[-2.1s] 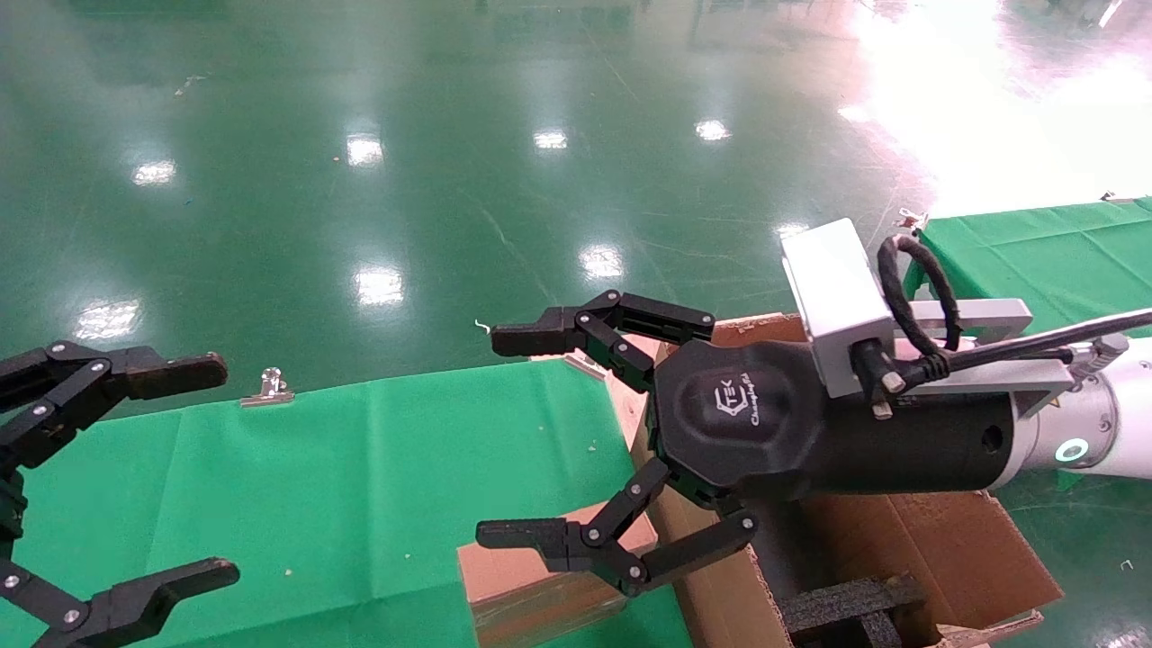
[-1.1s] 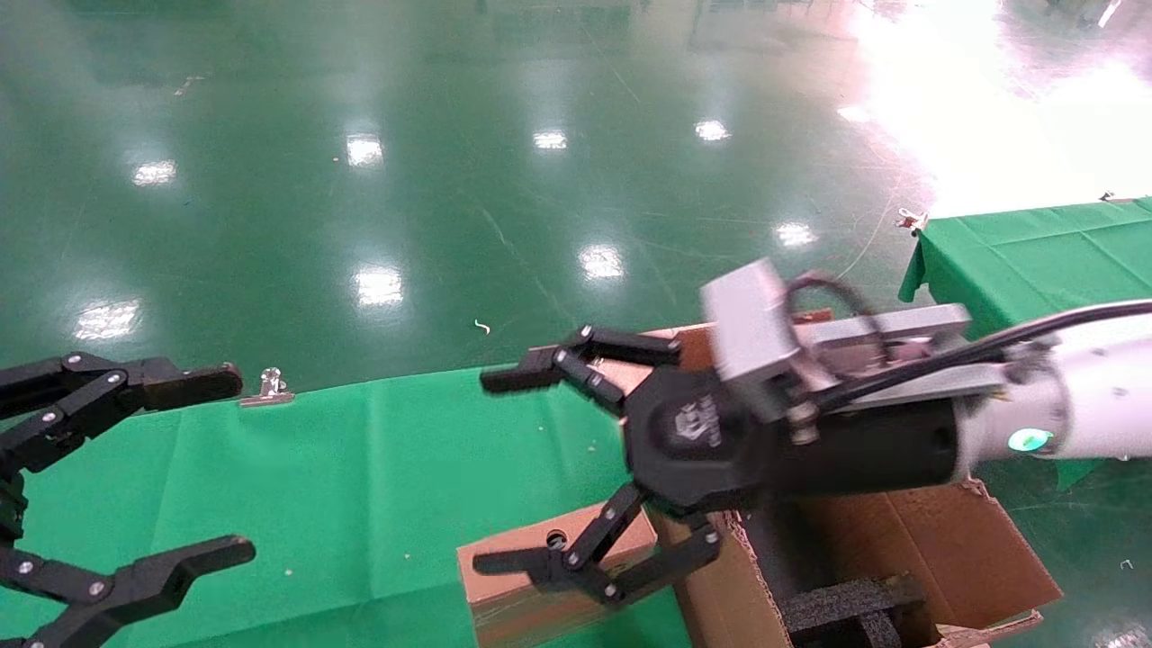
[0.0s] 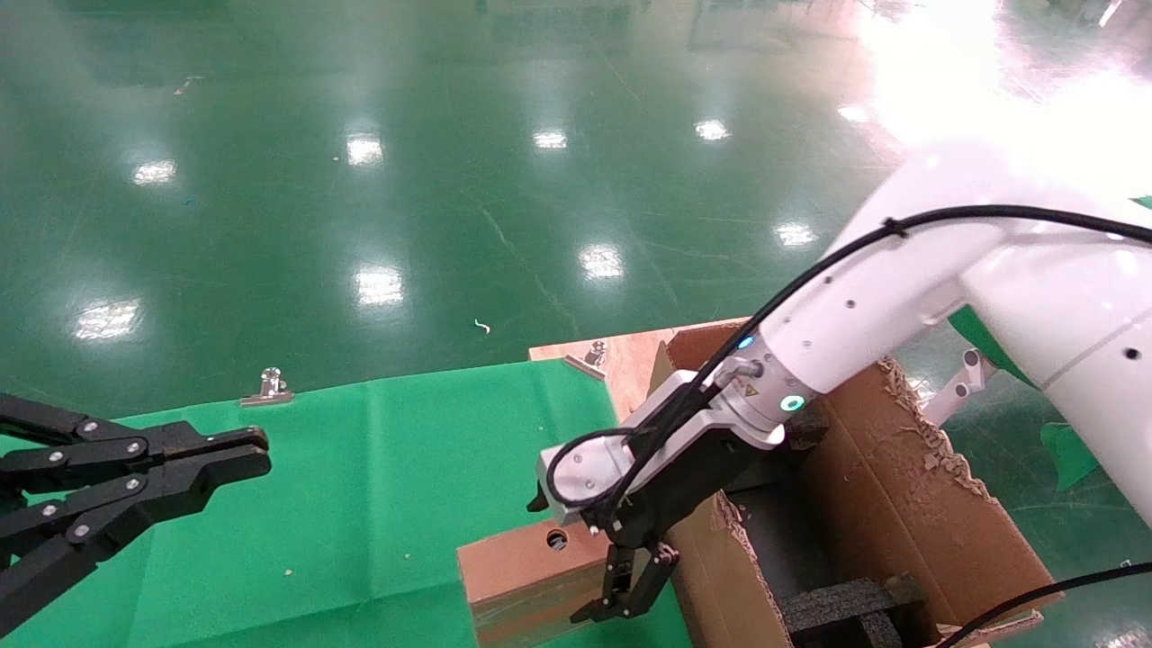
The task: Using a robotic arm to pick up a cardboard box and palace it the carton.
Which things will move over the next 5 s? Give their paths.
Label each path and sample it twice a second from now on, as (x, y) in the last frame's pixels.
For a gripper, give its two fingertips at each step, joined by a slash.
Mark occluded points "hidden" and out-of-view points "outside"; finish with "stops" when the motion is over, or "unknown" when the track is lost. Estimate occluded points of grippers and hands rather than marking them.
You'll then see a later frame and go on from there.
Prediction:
small cardboard box: (558, 581) (558, 581) (560, 583) (562, 585) (557, 532) (542, 394) (634, 316) (771, 336) (872, 394) (899, 437) (905, 449)
robot's left gripper: (179, 477)/(177, 452) (179, 468)/(178, 459) (179, 480)/(176, 448) (170, 518)/(161, 419) (148, 557)/(137, 396) (138, 570)/(127, 390) stops
robot's right gripper: (568, 599)/(535, 512) (584, 599)/(543, 520) (583, 598)/(542, 523) (572, 592)/(543, 538) (556, 572)/(541, 542) (543, 429)/(530, 401) (603, 308)/(592, 278) (779, 295)/(772, 266) (867, 363)/(867, 336) (918, 396)/(928, 378) (919, 414)/(931, 397)

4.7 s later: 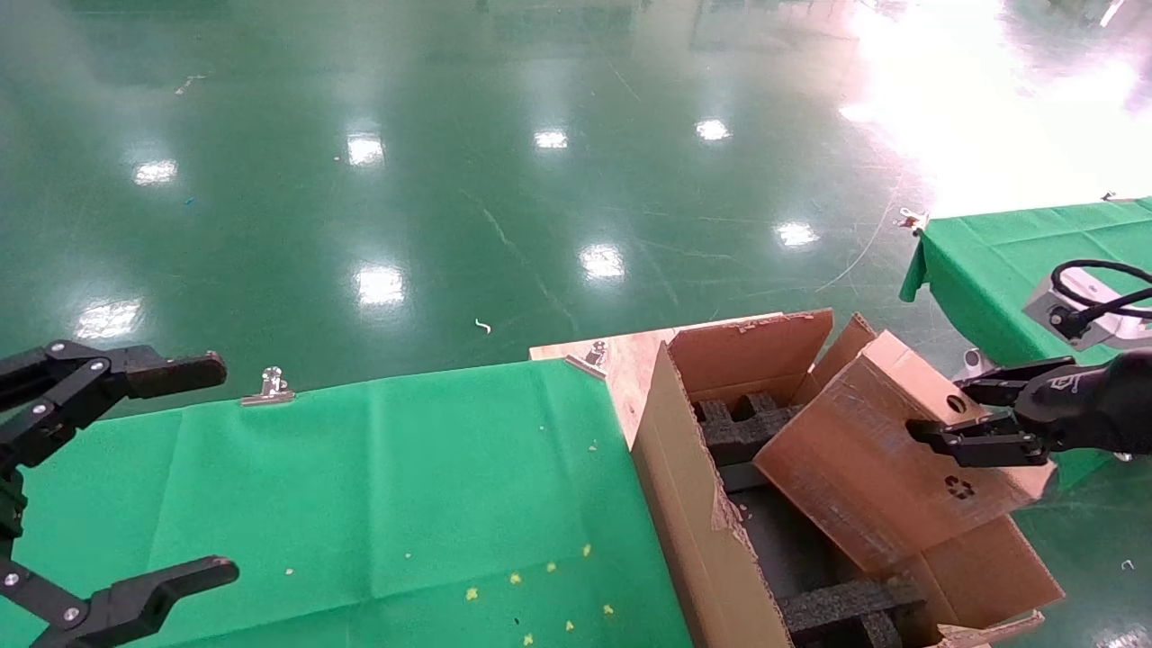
small cardboard box: (902, 452) (907, 446) (907, 453) (915, 447) (924, 455) (921, 469) (907, 482) (892, 492) (877, 503) (869, 509) (867, 509)
robot's right gripper: (922, 409)/(934, 392) (921, 413)/(932, 397) (920, 408)/(936, 397) (919, 408)/(938, 400) (923, 416)/(944, 409) (919, 430)/(939, 425) (901, 448)/(918, 443) (882, 464)/(898, 459) (869, 483)/(884, 478) (860, 498)/(874, 492) (856, 498)/(871, 492)

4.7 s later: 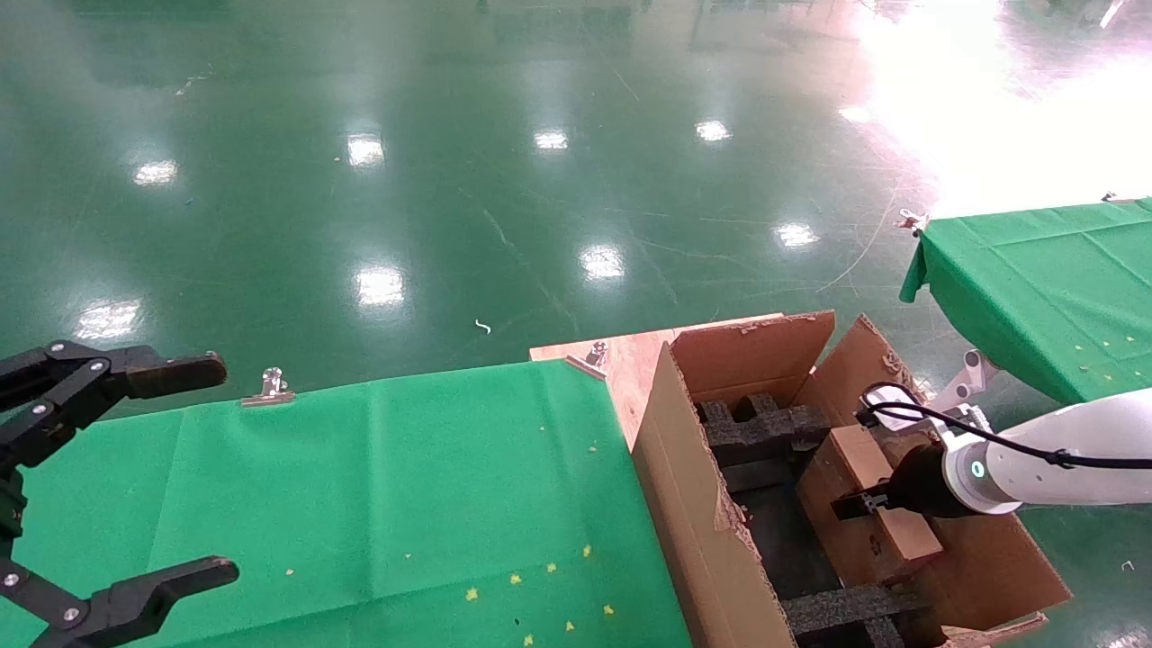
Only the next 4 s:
small cardboard box: (868, 509) (866, 509) (828, 522) stops
robot's right gripper: (858, 498)/(871, 492) (855, 498)/(874, 490) (844, 477)/(880, 462) (781, 366)/(832, 346) (702, 295)/(759, 276) (665, 312)/(719, 289) (585, 354)/(632, 316) (515, 398)/(554, 336) (484, 450)/(505, 344)

